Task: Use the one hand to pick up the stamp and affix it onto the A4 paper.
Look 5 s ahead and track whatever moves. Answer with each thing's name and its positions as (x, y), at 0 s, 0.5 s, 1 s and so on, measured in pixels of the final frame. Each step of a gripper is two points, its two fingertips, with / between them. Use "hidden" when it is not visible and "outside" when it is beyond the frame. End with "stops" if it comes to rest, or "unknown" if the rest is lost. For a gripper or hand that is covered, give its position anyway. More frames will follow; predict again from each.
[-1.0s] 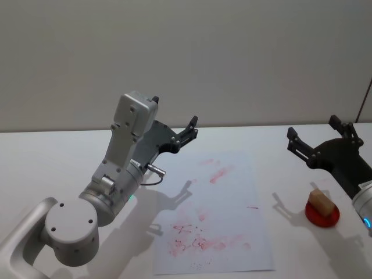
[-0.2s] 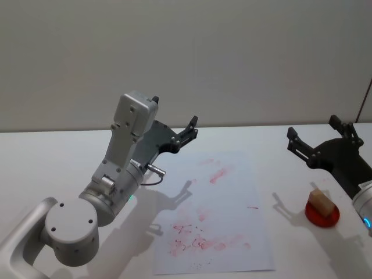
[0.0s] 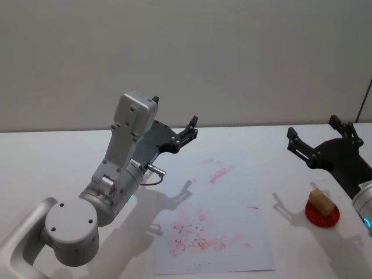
wooden stamp: (321, 203) (321, 203) (321, 203) (321, 203) (321, 203) (321, 203) (321, 203) (321, 202) (319, 203) (302, 188) (257, 177)
robot's right gripper: (290, 133)/(329, 121) (294, 135)/(333, 123) (314, 159)/(353, 146) (317, 188)/(354, 172) (315, 206)/(350, 188) (305, 210)/(338, 190) (303, 211)/(332, 192) (309, 207)/(324, 197) (313, 205)/(320, 200) (296, 191)/(303, 186) (251, 180)/(258, 174)

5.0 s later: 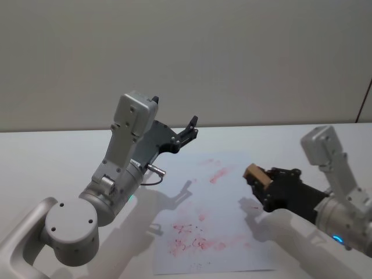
wooden stamp: (257, 177) (224, 190) (221, 198) (219, 200) (222, 178) (236, 161) (289, 162) (307, 172) (317, 184) (323, 193) (323, 199)
robot's right gripper: (251, 180)/(258, 174) (218, 192)/(224, 186) (211, 202)/(217, 196) (213, 208)/(219, 203) (212, 204)/(218, 199) (225, 156)/(232, 152) (284, 161)/(291, 158) (305, 172)/(312, 168) (311, 187)/(319, 184) (317, 195)/(324, 191) (316, 202)/(323, 198)

